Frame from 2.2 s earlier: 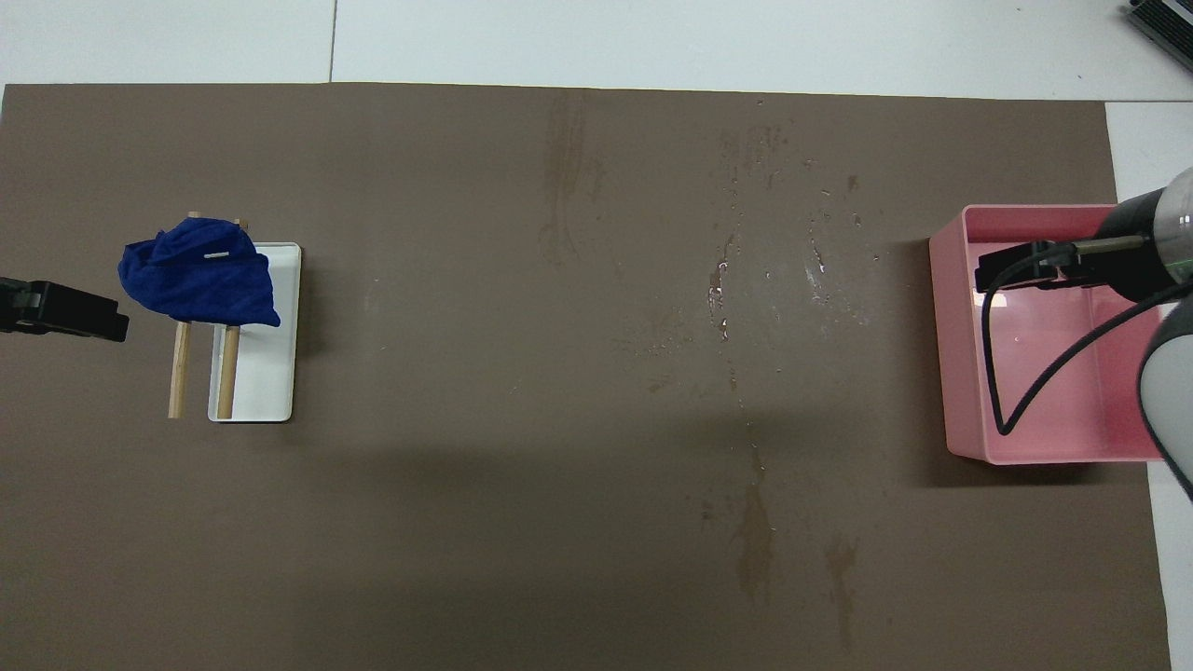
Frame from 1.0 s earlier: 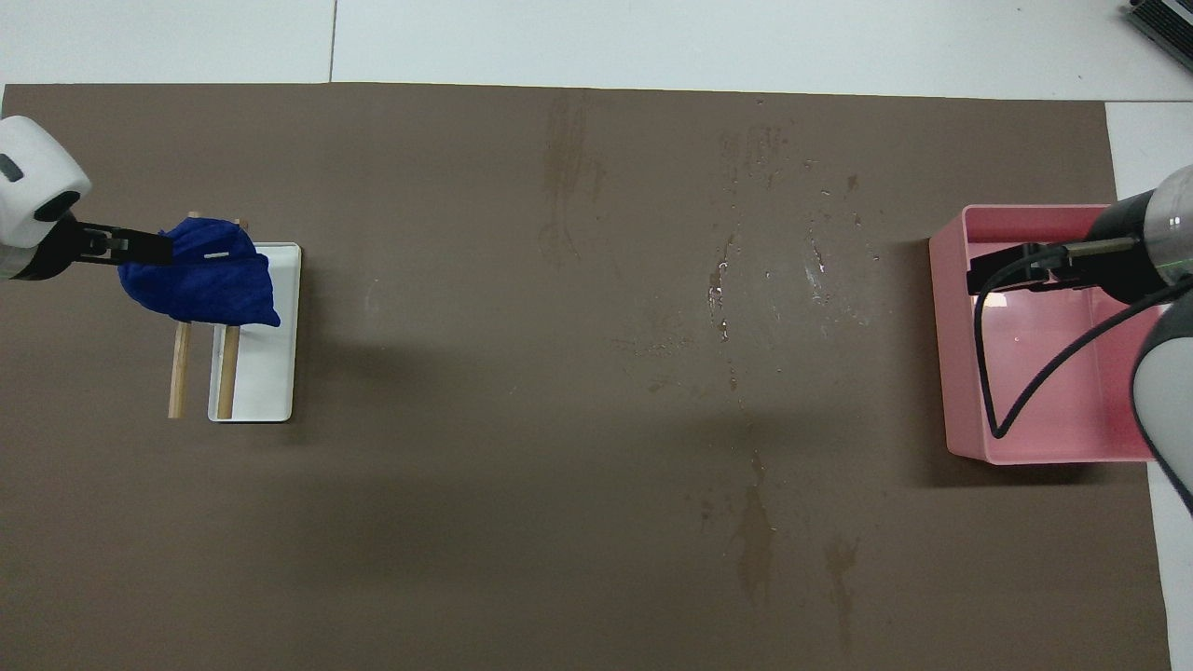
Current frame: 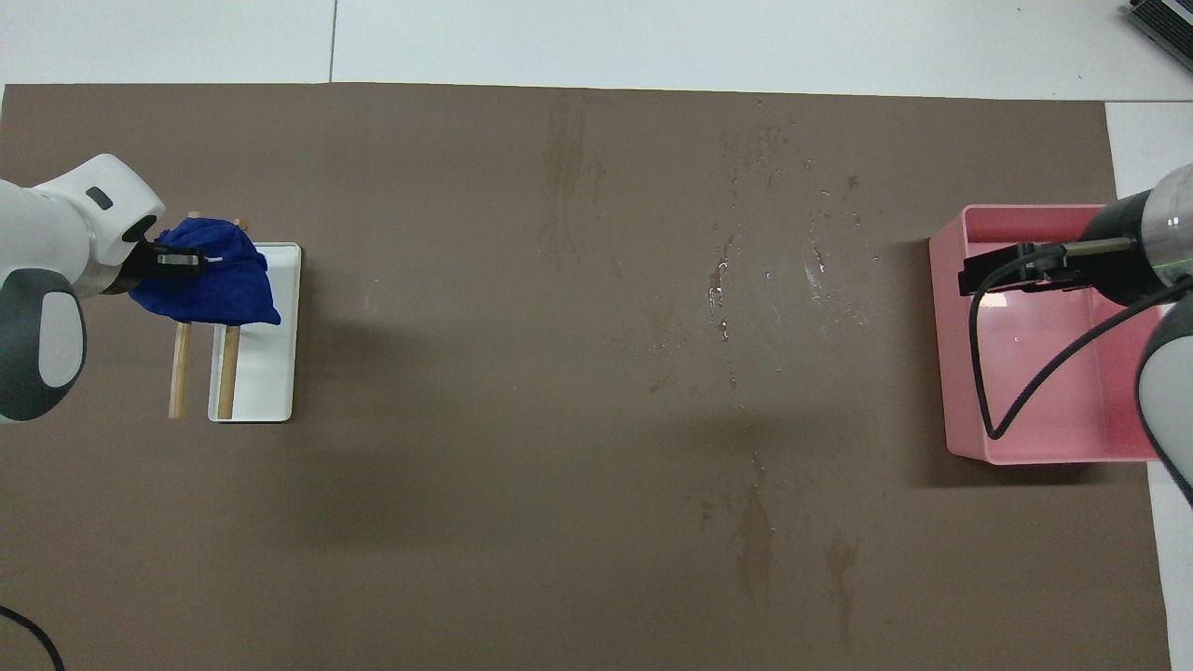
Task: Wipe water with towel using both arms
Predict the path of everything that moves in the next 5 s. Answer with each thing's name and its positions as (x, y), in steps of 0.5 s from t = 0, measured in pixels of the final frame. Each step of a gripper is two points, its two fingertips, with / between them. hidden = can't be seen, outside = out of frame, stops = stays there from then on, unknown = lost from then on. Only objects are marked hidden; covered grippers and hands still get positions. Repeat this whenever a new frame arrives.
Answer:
blue towel: (203, 274) (244, 268) (296, 260) (437, 257) (546, 243) (584, 242) (600, 247) (604, 247) (597, 255) (614, 308) (721, 424)
robot's left gripper: (193, 263)/(153, 261) (164, 264)/(152, 266) (252, 237)/(247, 246) (398, 235)/(397, 247) (507, 219)/(508, 232) (564, 213)/(566, 226) (578, 216)/(580, 230) (584, 226)/(586, 240) (574, 218)/(579, 257) (481, 135)/(461, 235) (342, 201)/(258, 239)
robot's right gripper: (1061, 282)/(965, 286) (1060, 282)/(964, 286) (1041, 285)/(949, 285) (886, 298)/(821, 239) (665, 297)/(647, 204) (604, 290)/(613, 191) (587, 293)/(598, 199) (585, 261)/(590, 215) (582, 256)/(583, 231) (595, 318)/(585, 299) (708, 430)/(691, 427)

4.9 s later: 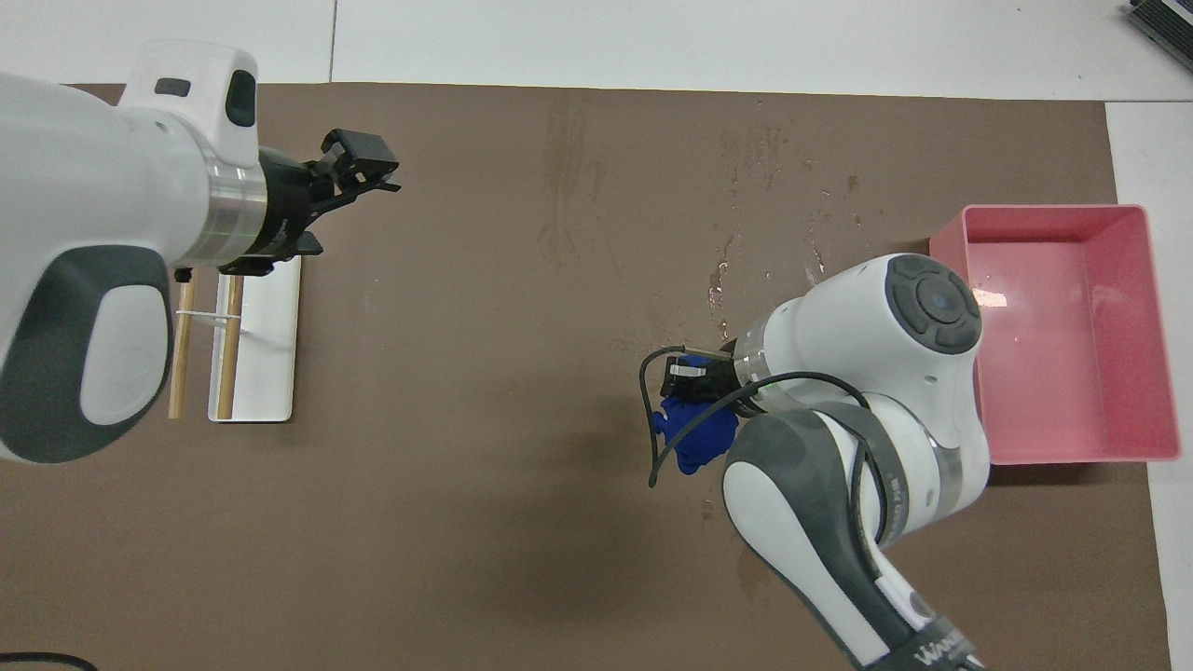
blue towel: (699, 419) (775, 435) (759, 451) (741, 494) (731, 549) (752, 572) (777, 556) (816, 506) (868, 446) (1005, 383) (1108, 331)
robot's left gripper: (389, 175)/(320, 235) (198, 251)/(102, 251) (137, 300)/(34, 296) (156, 316)/(55, 310) (141, 312)/(35, 305) (129, 319)/(24, 314) stops
robot's right gripper: (691, 399)/(675, 394) (776, 431)/(761, 432) (773, 448)/(757, 448) (738, 507)/(725, 506) (731, 572)/(719, 571) (754, 595)/(741, 594) (787, 548)/(775, 548) (796, 490)/(785, 490) (882, 425)/(870, 427) (1023, 380)/(1009, 385) (1099, 326)/(1086, 332)

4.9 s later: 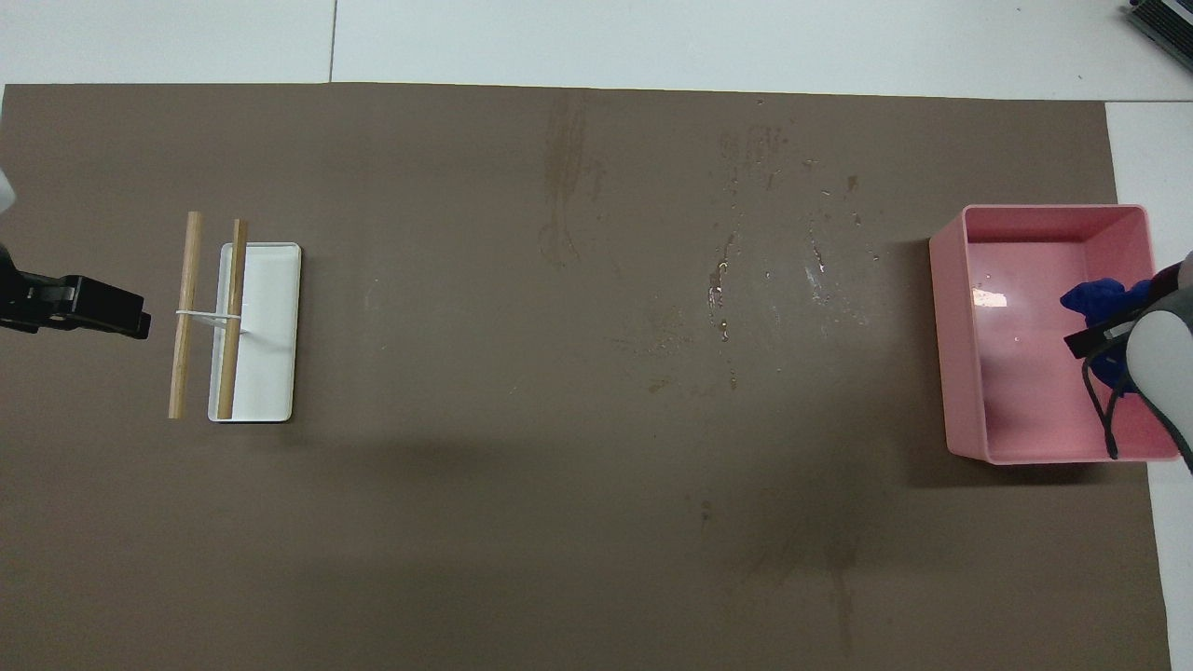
blue towel: (1118, 332) (1083, 331) (1050, 333) (1029, 341) stops
robot's right gripper: (1118, 334)/(1104, 340) (1088, 322)/(1062, 334) (1145, 283)/(1072, 311) outside/(1127, 328) (1150, 309)/(1052, 341) (1084, 329)/(981, 351) (1097, 322)/(994, 342) (1110, 309)/(1007, 327) (1125, 305)/(1020, 319) (1126, 305)/(1022, 318) (1134, 300)/(1029, 310)

